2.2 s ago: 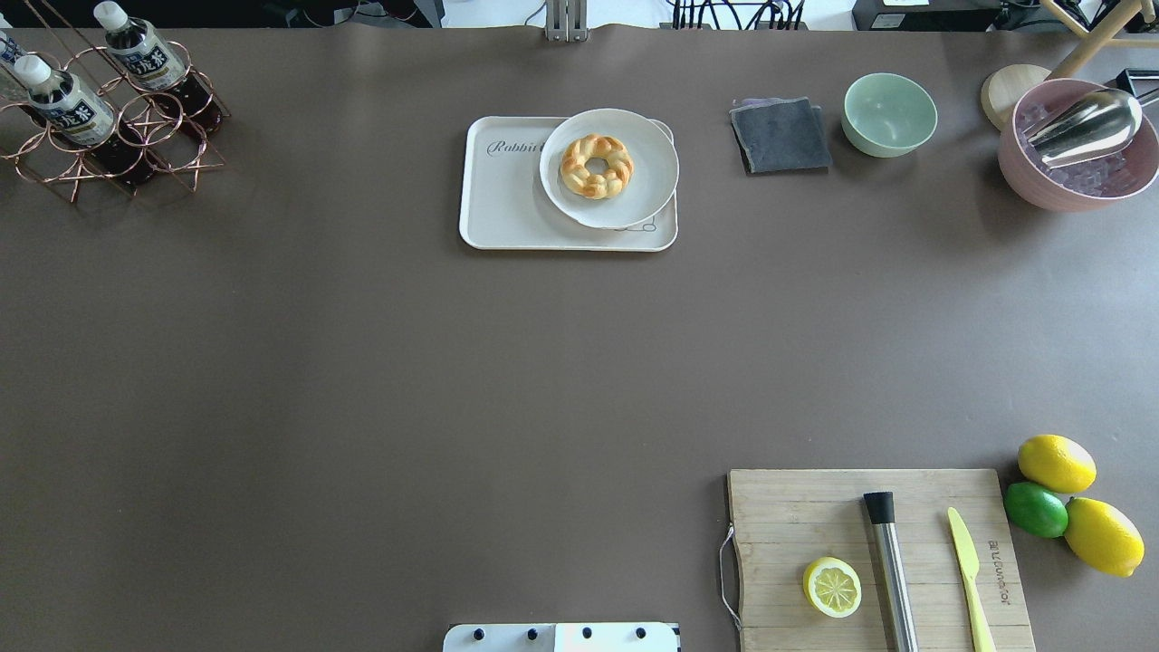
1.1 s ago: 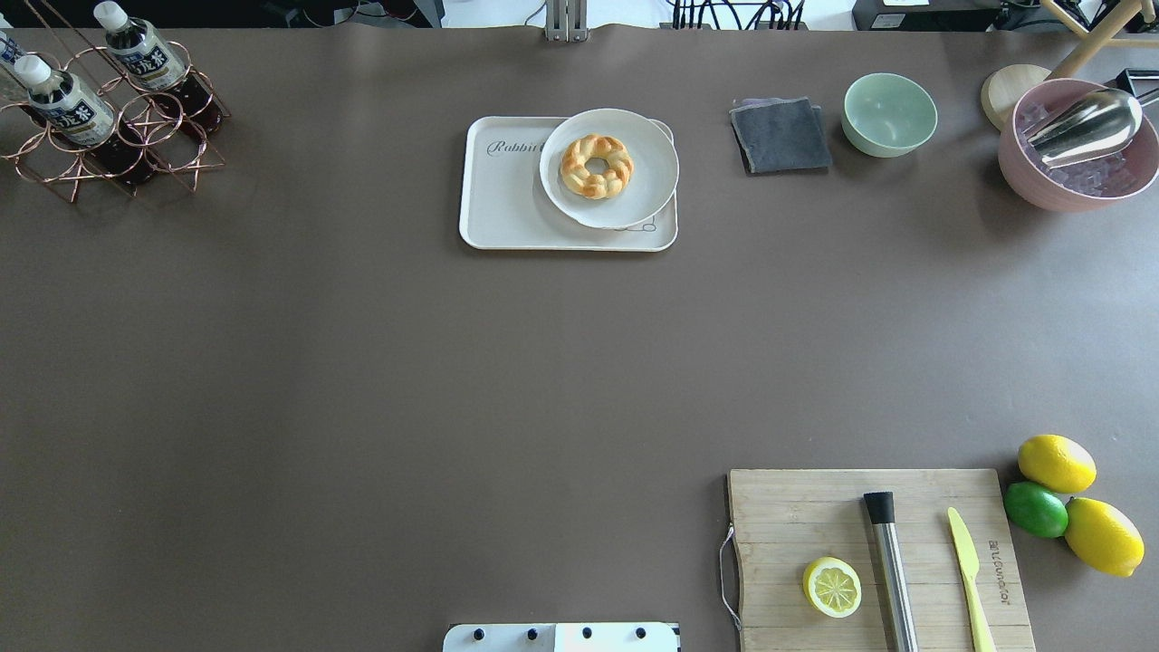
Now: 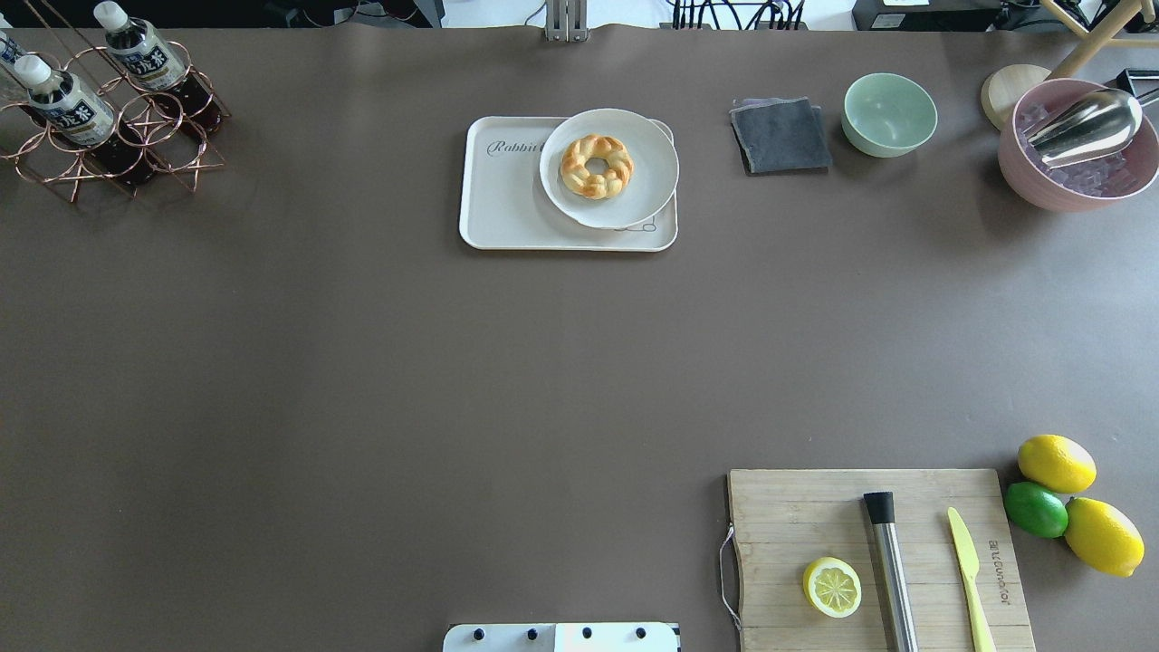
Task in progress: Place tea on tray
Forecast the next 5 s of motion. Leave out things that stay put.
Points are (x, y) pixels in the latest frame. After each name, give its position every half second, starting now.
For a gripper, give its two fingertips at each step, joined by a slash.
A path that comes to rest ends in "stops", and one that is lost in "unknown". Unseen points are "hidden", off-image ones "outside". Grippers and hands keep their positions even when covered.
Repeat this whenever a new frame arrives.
robot's left gripper: outside outside outside outside outside outside outside outside outside/(38, 108) outside/(64, 94) outside/(65, 79)

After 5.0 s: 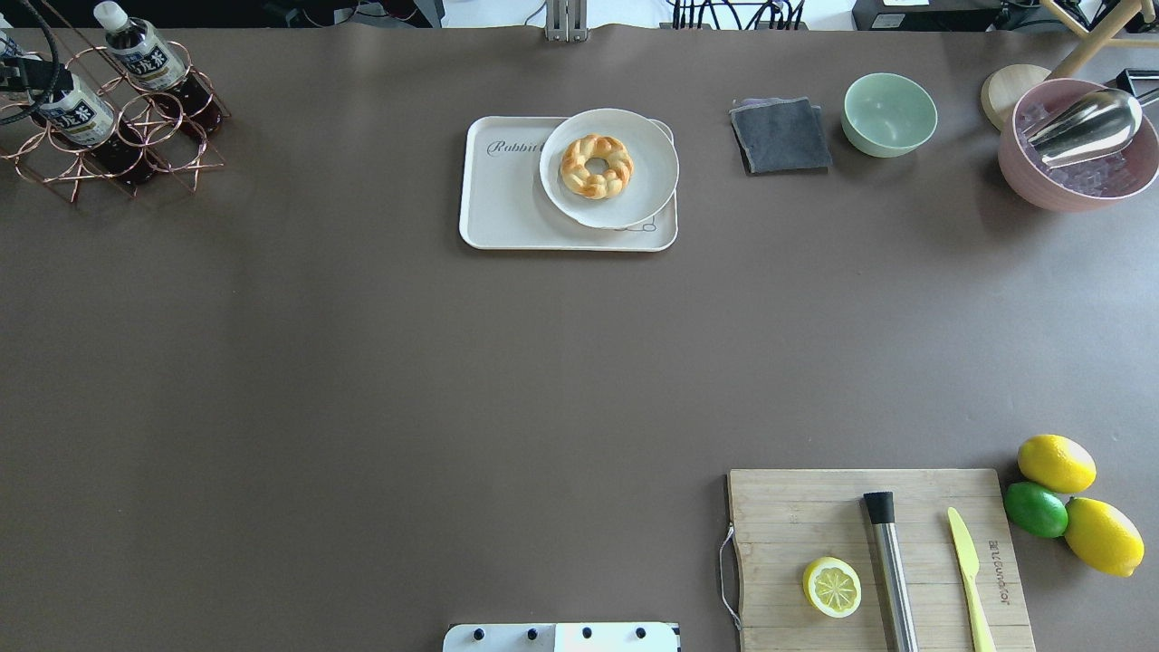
dark tea bottle with white cap: (91, 125) (91, 125) (91, 125) (91, 125) (94, 122) (67, 92) (43, 65) (43, 53) (176, 104) (340, 170) (462, 226)
robot's left gripper: outside/(65, 79) outside/(56, 64) outside/(56, 59) (16, 59)/(48, 60) (22, 51)/(48, 51) outside/(6, 5) outside outside (87, 23)/(118, 18) (297, 100)/(328, 94) (417, 170)/(448, 166)

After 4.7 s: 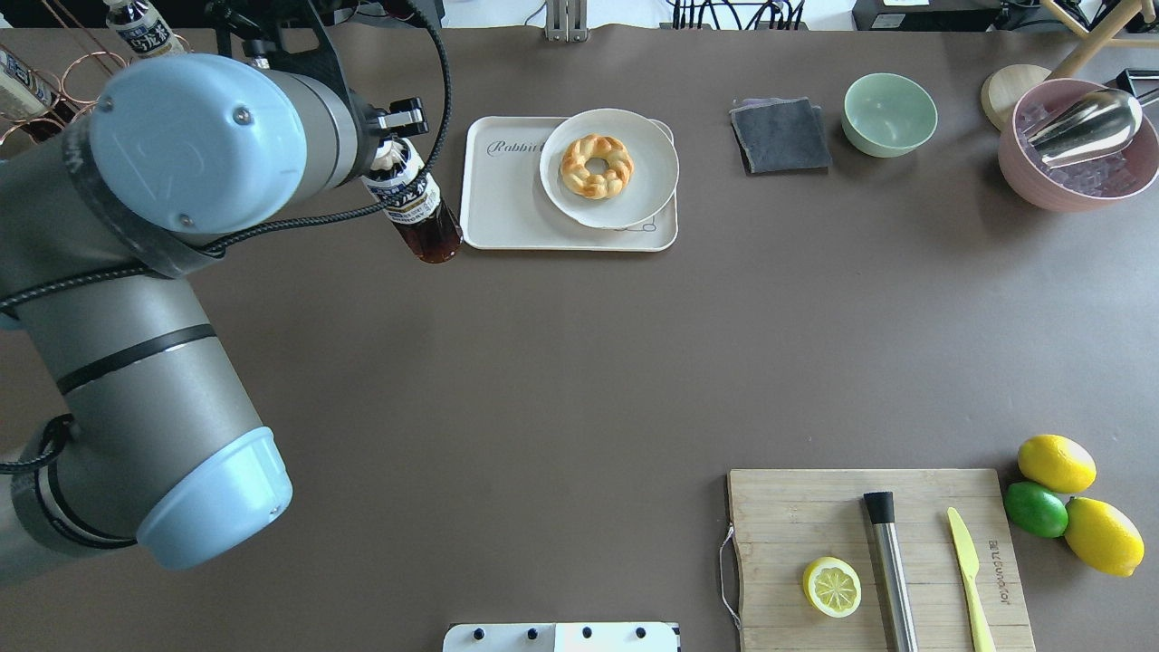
dark tea bottle with white cap: (409, 196) (500, 249) (559, 289) (569, 315) (572, 324) stops
robot's left gripper: (356, 132)/(388, 127) (467, 199)/(497, 196) (532, 242)/(563, 239) (541, 261)/(571, 259) (544, 276)/(573, 275) (542, 282)/(571, 282) (533, 286)/(573, 286) (508, 281)/(596, 279) (469, 221)/(561, 218) (340, 122)/(428, 122) (238, 82)/(325, 86)

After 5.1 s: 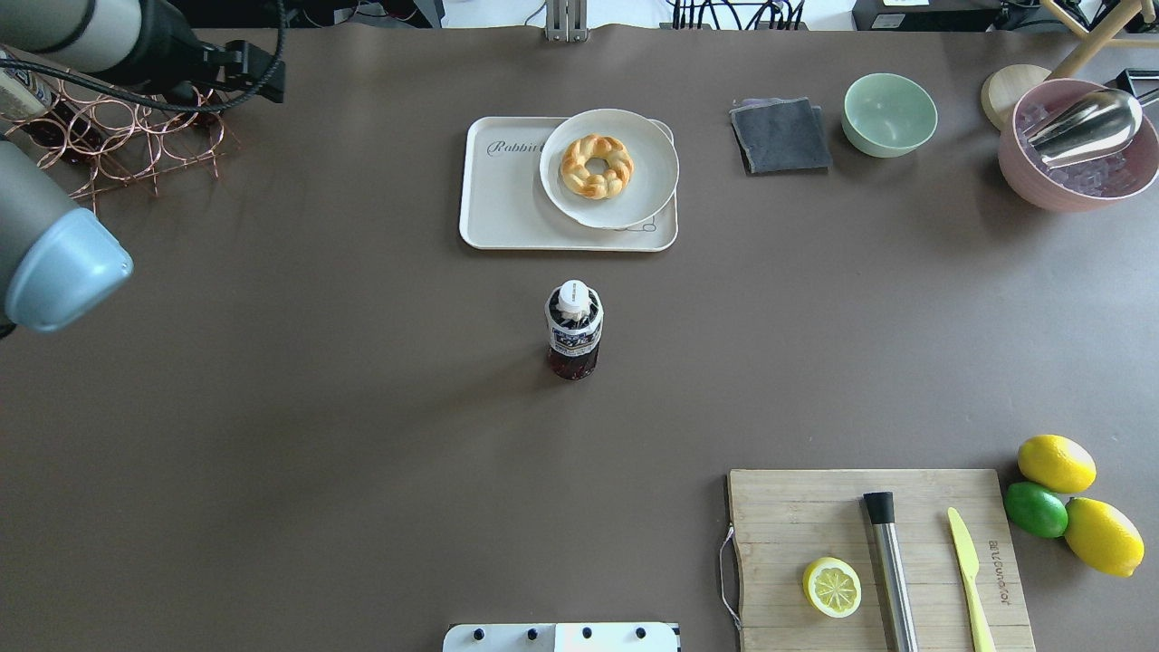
robot's left gripper: (192, 87)/(276, 93) outside/(42, 104) outside outside outside outside outside outside outside stops
robot's right gripper: outside outside (1089, 191)/outside (881, 192)/(953, 185) (754, 238)/(827, 228) (667, 263)/(751, 255) (633, 292)/(718, 286) (540, 292)/(628, 293) (527, 302)/(612, 299) stops

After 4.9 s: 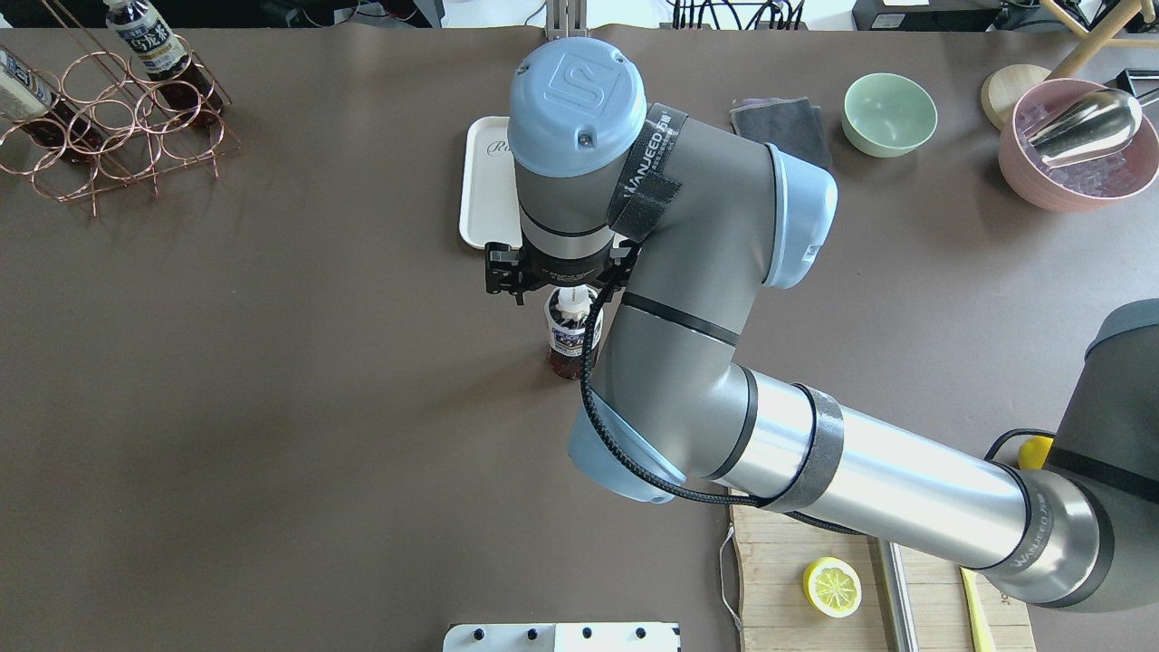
dark tea bottle with white cap: (574, 331) (574, 331) (574, 331) (574, 331) (575, 331) (574, 312) hidden hidden (496, 141) (498, 138) hidden
robot's right gripper: (521, 298)/(601, 294) (544, 307)/(620, 304) (546, 307)/(614, 305) (540, 303)/(603, 301) (549, 301)/(604, 299) (561, 287)/(591, 287) (537, 219)/(570, 220) (472, 125)/(502, 126) (473, 95)/(501, 97) stops

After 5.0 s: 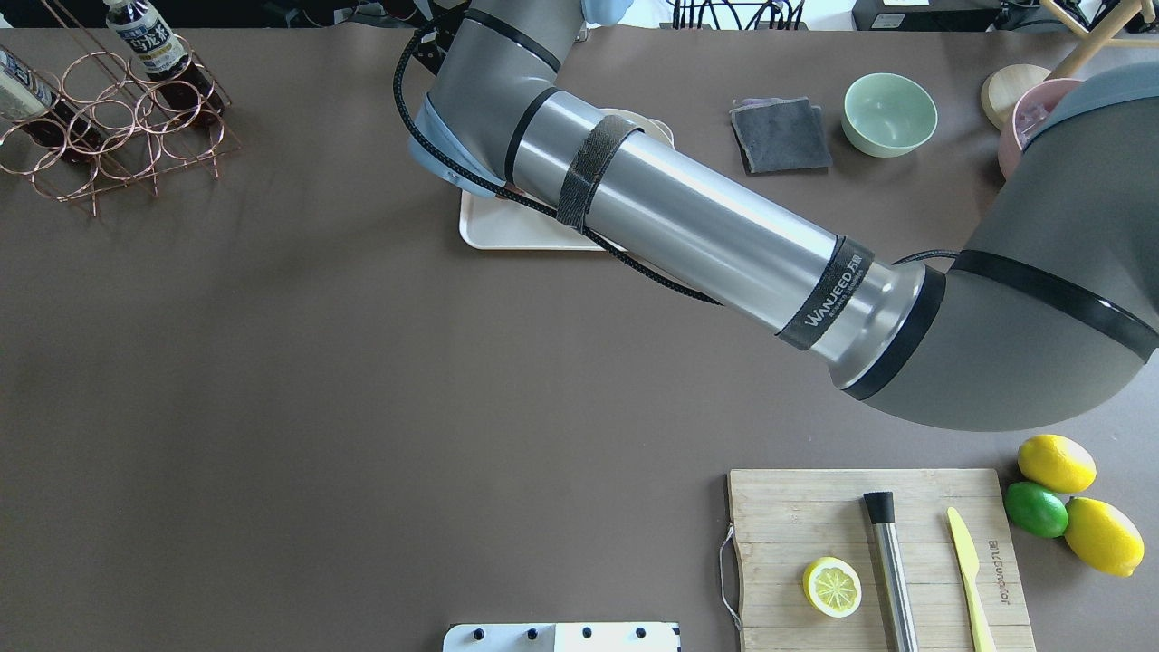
robot's right gripper: (478, 99)/(504, 99) (472, 104)/(499, 104) (446, 97)/(519, 97) (443, 59)/(526, 62) (622, 86)/(711, 73) (932, 159)/(1023, 125) (1157, 209)/outside outside outside outside outside

